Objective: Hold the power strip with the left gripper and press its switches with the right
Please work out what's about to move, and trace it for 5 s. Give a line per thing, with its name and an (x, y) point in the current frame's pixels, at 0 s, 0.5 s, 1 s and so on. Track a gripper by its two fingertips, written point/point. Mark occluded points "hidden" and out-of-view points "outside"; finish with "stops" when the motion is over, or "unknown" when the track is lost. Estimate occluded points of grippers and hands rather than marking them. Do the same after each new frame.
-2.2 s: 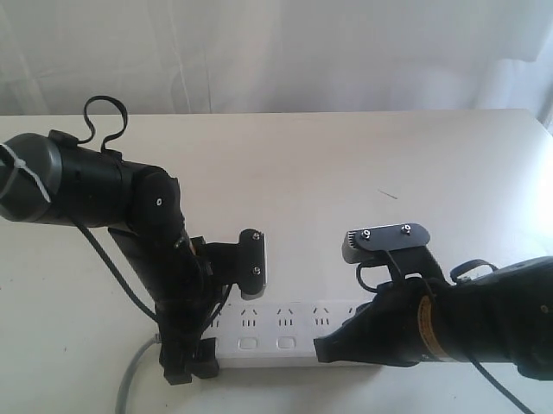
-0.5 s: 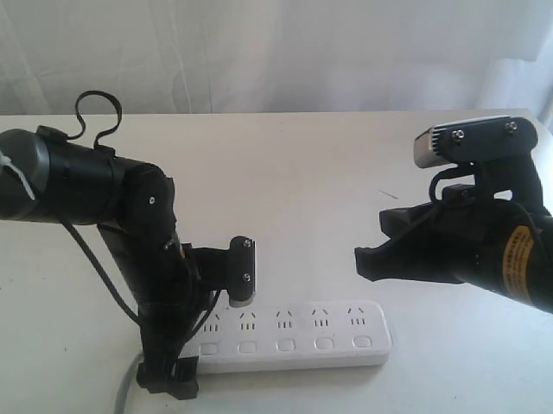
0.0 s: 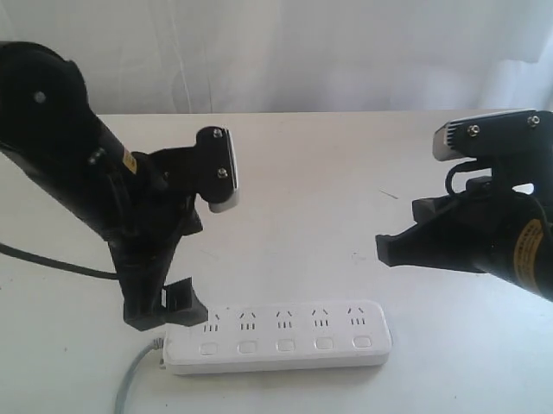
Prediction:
robot's left gripper: (206, 153)/(232, 241) (162, 120)/(164, 124) outside (8, 43)/(12, 47) (39, 105)/(43, 109) (38, 101)/(41, 105) (37, 101)/(41, 105) (49, 129)/(53, 133) (49, 130)/(53, 134) (26, 73)/(30, 77) (4, 120)/(8, 121)
robot's right gripper: (412, 208)/(412, 208) (404, 209)/(404, 209) (550, 85)/(550, 85) outside outside outside outside (494, 317)/(494, 317) outside outside outside

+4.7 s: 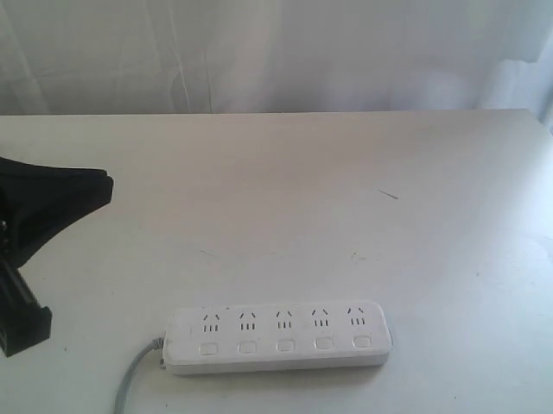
robot's left gripper: (28, 77)/(32, 80) outside outside outside outside outside outside outside outside stops

